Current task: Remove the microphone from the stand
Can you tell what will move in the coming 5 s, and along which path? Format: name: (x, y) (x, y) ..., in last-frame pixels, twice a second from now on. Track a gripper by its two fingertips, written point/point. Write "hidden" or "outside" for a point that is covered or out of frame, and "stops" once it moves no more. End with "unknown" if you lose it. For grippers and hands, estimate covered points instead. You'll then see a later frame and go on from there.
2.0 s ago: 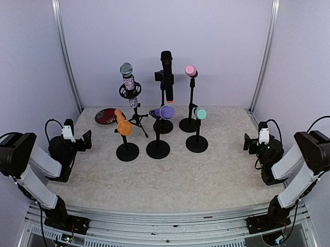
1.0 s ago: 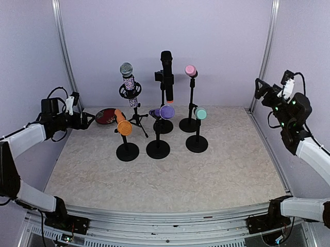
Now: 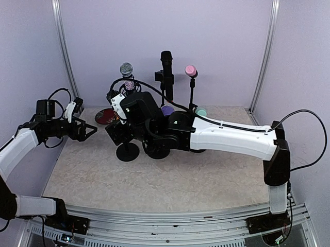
orange microphone: hidden hidden (123, 123) (122, 123) (115, 128) (115, 132) (122, 132) (130, 131) (136, 134) (149, 114) (145, 120)
black round-base microphone stand: (126, 144) (126, 144) (126, 144) (125, 145) (118, 150) (115, 152) (118, 152) (120, 151) (119, 150) (116, 150) (127, 163)
robot's left gripper: (86, 123)/(97, 129) (89, 125)/(100, 133) (94, 128)/(105, 136) (100, 126)/(111, 136) (109, 129)/(118, 137) (111, 133)/(114, 135) (117, 130)/(119, 133) (122, 130)/(124, 134) (114, 130)/(117, 133) (113, 135)/(115, 138) (120, 138)/(125, 151)
robot's right gripper: (109, 128)/(131, 112) (116, 132)/(132, 121) (120, 130)/(138, 122) (122, 127)/(131, 123) (110, 136)/(121, 132) (111, 138)/(122, 133) (119, 138)/(130, 134) (129, 140)/(140, 136) (136, 144)/(148, 138) (149, 127)/(163, 122) (145, 133)/(158, 128)

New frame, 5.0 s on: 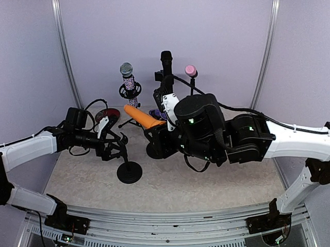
orange microphone: (145, 120) (125, 124) (99, 141) (89, 141) (92, 143) (72, 141) (70, 146) (69, 151) stops
black round-base microphone stand: (127, 163) (127, 163) (127, 163) (127, 163) (127, 163) (127, 163) (127, 163) (127, 163) (151, 165) (191, 168) (216, 159)
robot's left gripper: (120, 139)/(126, 152) (93, 119)/(97, 143) (90, 131)/(90, 155) (91, 139)/(90, 151) (88, 144)/(88, 153) (69, 144)/(73, 149) (68, 150)/(73, 155) (67, 148)/(74, 156) (61, 129)/(73, 141) (72, 121)/(85, 135) (82, 136)/(94, 149)
robot's right gripper: (146, 132)/(159, 126) (128, 135)/(139, 129) (102, 150)/(111, 144) (93, 146)/(101, 140) (104, 148)/(121, 136) (116, 148)/(135, 135) (112, 146)/(128, 133) (114, 143)/(121, 137) (130, 148)/(137, 143) (188, 151)/(195, 147) (232, 125)/(240, 123)

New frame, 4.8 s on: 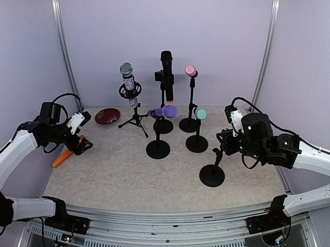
purple microphone: (164, 112) (164, 112) (164, 112) (164, 112) (164, 112) (164, 112) (164, 112) (150, 114) (128, 112) (113, 102) (108, 104)
black round-base microphone stand: (214, 166) (220, 147) (226, 128) (226, 122) stops
black round-base microphone stand: (158, 140) (158, 140) (158, 140) (158, 140) (158, 140) (158, 140) (158, 140) (150, 139) (136, 136) (117, 135) (110, 140)
robot's left gripper: (80, 131)/(92, 145) (83, 137)/(94, 151) (83, 142)/(94, 156) (83, 144)/(94, 158) (82, 136)/(95, 148) (76, 126)/(91, 136) (76, 123)/(90, 133) (82, 123)/(96, 134) (90, 128)/(102, 139) (94, 127)/(105, 137) (99, 114)/(106, 119)
robot's right gripper: (218, 135)/(226, 133) (237, 112)/(244, 112) (230, 96)/(237, 96) (225, 87)/(243, 86) (199, 71)/(221, 67) (159, 117)/(179, 106) (156, 112)/(166, 107) (145, 115)/(156, 110) (118, 116)/(129, 110) (105, 103)/(118, 100) (102, 102)/(115, 101)

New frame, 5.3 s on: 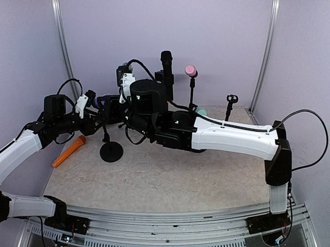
purple microphone: (107, 102) (109, 105) (118, 113) (127, 115) (130, 116) (140, 115) (127, 127) (104, 149) (93, 146) (81, 157) (72, 168)
black round-base microphone stand: (109, 140) (109, 143) (115, 153) (122, 150) stops
robot's left gripper: (100, 115)/(106, 121) (101, 117)/(104, 119) (111, 125)/(113, 128) (119, 123)/(121, 126) (120, 122)/(123, 125) (113, 122)/(124, 135) (97, 122)/(102, 143) (98, 136)/(97, 157) (98, 148)/(97, 156) (80, 162)/(82, 168) (71, 166)/(75, 173)
robot's right gripper: (99, 101)/(111, 100) (99, 107)/(110, 106) (110, 115)/(122, 111) (119, 118)/(132, 113) (126, 121)/(139, 115) (140, 115)/(155, 110) (129, 125)/(141, 119) (98, 145)/(107, 140) (94, 140)/(102, 136) (111, 129)/(130, 123) (108, 130)/(128, 119)

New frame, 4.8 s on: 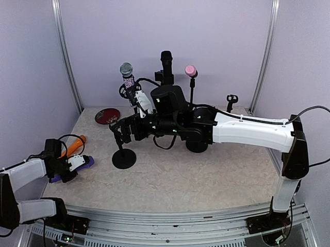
black round-base microphone stand: (122, 149) (122, 149) (122, 149) (123, 148) (141, 154) (180, 158) (213, 156) (228, 146) (237, 140) stops
robot's left gripper: (73, 167)/(76, 174) (70, 160)/(77, 171) (68, 142)/(80, 158) (70, 148)/(82, 165) (73, 148)/(83, 165) (74, 143)/(83, 160) (72, 132)/(83, 149) (72, 132)/(83, 149) (72, 130)/(83, 147) stops
robot's right gripper: (112, 129)/(132, 120) (105, 132)/(124, 121) (114, 139)/(126, 131) (114, 129)/(117, 127) (128, 133)/(131, 130) (173, 139)/(177, 136) (222, 130)/(226, 129) (240, 117)/(244, 117) (238, 114)/(250, 113) (245, 88)/(266, 91) (191, 101)/(213, 94)

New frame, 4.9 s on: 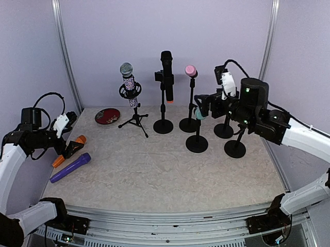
mint green microphone: (200, 113) hidden hidden hidden (143, 123) (121, 125) (115, 132) (115, 134) (116, 138) (121, 145) (131, 145)
black round-base microphone stand: (197, 136) (197, 136) (197, 136) (173, 145) (144, 150) (124, 154) (118, 160) (118, 160) (118, 161) (120, 162) (128, 162)
robot's left gripper: (72, 129)/(83, 145) (74, 130)/(84, 147) (73, 129)/(83, 146) (73, 129)/(84, 145) (91, 124)/(100, 138) (105, 132)/(113, 140) (111, 141)/(114, 144) (114, 140)/(116, 143) (114, 145)/(116, 147) (118, 147)/(120, 151) (128, 147)/(130, 150)
robot's right gripper: (195, 97)/(217, 91) (187, 116)/(207, 110) (194, 116)/(203, 113) (176, 120)/(186, 116) (139, 125)/(149, 120) (116, 129)/(126, 122) (109, 135)/(119, 129) (112, 136)/(122, 130) (110, 140)/(119, 133) (117, 150)/(126, 142) (127, 154)/(136, 145)

